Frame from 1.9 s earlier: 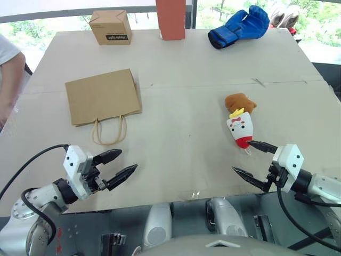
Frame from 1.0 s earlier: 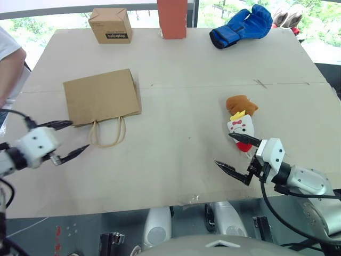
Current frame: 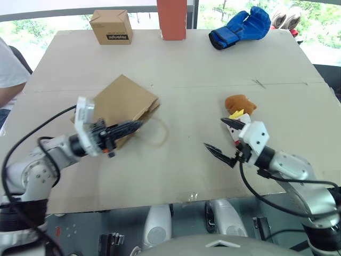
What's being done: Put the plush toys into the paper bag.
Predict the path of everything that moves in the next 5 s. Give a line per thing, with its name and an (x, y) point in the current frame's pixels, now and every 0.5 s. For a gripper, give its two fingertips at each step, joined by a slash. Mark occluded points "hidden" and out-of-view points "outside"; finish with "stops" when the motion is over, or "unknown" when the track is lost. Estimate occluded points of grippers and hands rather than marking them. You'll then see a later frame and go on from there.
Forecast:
brown paper bag: (117, 111) (135, 120) (143, 122) (141, 119) (142, 117) (147, 118) (149, 119) (137, 120) (139, 124) (142, 125) (143, 130)
white and red plush toy: (240, 130) (237, 129) (238, 129) (238, 130) (241, 130) (218, 102) (177, 113) (166, 126) (185, 127) (185, 130) (180, 122)
left gripper: (142, 122)/(143, 124) (159, 111)/(160, 113) (145, 92)/(147, 95) (133, 78)/(135, 81) (146, 76)/(148, 79) (155, 77)/(156, 81) (162, 75)/(163, 78) (165, 87)/(166, 90) (151, 94)/(153, 97) (158, 91)/(159, 94) (165, 86)/(166, 89)
right gripper: (221, 119)/(204, 143) (170, 120)/(163, 137) (153, 126)/(149, 135) (177, 114)/(166, 127) (225, 114)/(214, 129) (220, 100)/(212, 108) (179, 108)/(172, 119) (162, 116)/(156, 134) (185, 118)/(178, 136) (191, 124)/(182, 143) (192, 123)/(189, 132)

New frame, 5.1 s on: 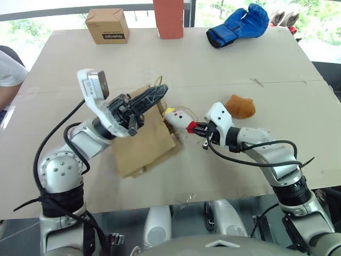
brown paper bag: (144, 131) (186, 125) (187, 128) (177, 129) (167, 131) (166, 129) (167, 129) (166, 127) (138, 125) (142, 121) (161, 118)
white and red plush toy: (180, 120) (225, 97) (220, 102) (199, 112) (178, 121) (173, 123) (174, 125) (174, 124) (151, 121) (152, 123) (164, 130)
brown plush toy: (239, 107) (238, 107) (240, 107) (241, 107) (241, 107) (240, 106) (239, 105) (198, 109) (160, 109) (163, 113) (182, 122)
left gripper: (166, 85)/(168, 88) (178, 78)/(180, 81) (175, 98)/(176, 101) (175, 86)/(176, 89) (175, 74)/(176, 77) (172, 78)/(173, 81) (167, 79)/(169, 82) (170, 71)/(172, 74) (181, 78)/(182, 81) (184, 78)/(185, 81) (186, 78)/(187, 81)
right gripper: (192, 123)/(190, 130) (242, 99)/(241, 107) (240, 100)/(241, 109) (214, 108)/(219, 121) (188, 116)/(197, 132) (208, 107)/(213, 126) (245, 102)/(240, 111) (209, 102)/(207, 111) (164, 108)/(164, 116) (168, 112)/(167, 120) (191, 117)/(189, 125)

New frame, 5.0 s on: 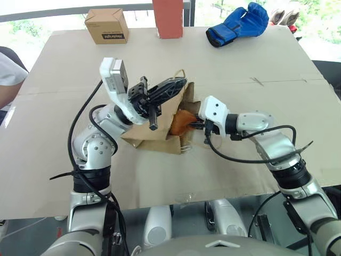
brown paper bag: (161, 118) (146, 133) (150, 133) (161, 124) (161, 123) (190, 93) (208, 96) (220, 100) (215, 100) (209, 97) (194, 90)
white and red plush toy: (164, 130) (152, 138) (157, 139) (170, 128) (169, 126) (193, 105) (208, 103) (218, 107) (211, 106) (204, 104) (189, 98)
brown plush toy: (182, 122) (161, 123) (166, 122) (173, 111) (171, 109) (198, 90) (212, 92) (226, 96) (222, 92) (216, 88) (199, 82)
left gripper: (186, 78)/(187, 81) (189, 86)/(190, 89) (158, 72)/(160, 75) (155, 62)/(157, 65) (148, 63)/(150, 66) (144, 50)/(145, 53) (166, 85)/(172, 94) (175, 103)/(188, 122) (189, 108)/(203, 128) (196, 110)/(207, 124) (188, 104)/(193, 107)
right gripper: (191, 117)/(189, 125) (165, 122)/(164, 127) (201, 103)/(191, 125) (198, 122)/(194, 124) (196, 92)/(193, 94) (197, 67)/(195, 70) (223, 80)/(212, 92) (240, 84)/(224, 103) (216, 73)/(201, 97) (208, 70)/(193, 95) (220, 76)/(203, 102)

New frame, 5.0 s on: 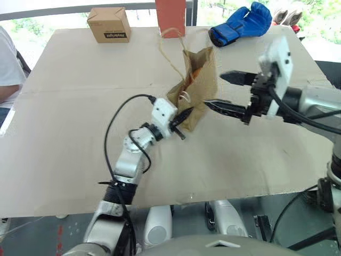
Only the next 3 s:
brown paper bag: (194, 90) (181, 98) (163, 118) (164, 118) (173, 112) (183, 111) (182, 115)
white and red plush toy: (189, 98) (167, 110) (151, 126) (154, 125) (163, 121) (170, 118) (168, 121)
brown plush toy: (199, 82) (190, 96) (174, 115) (175, 113) (182, 108) (191, 111) (190, 115)
left gripper: (188, 104)/(193, 107) (165, 116)/(168, 117) (135, 116)/(147, 139) (136, 118)/(150, 137) (145, 115)/(153, 122) (154, 107)/(157, 109) (135, 113)/(140, 126)
right gripper: (220, 76)/(203, 102) (236, 107)/(221, 131) (232, 116)/(216, 139) (212, 100)/(199, 125) (204, 99)/(192, 126) (232, 111)/(217, 137) (253, 123)/(238, 149)

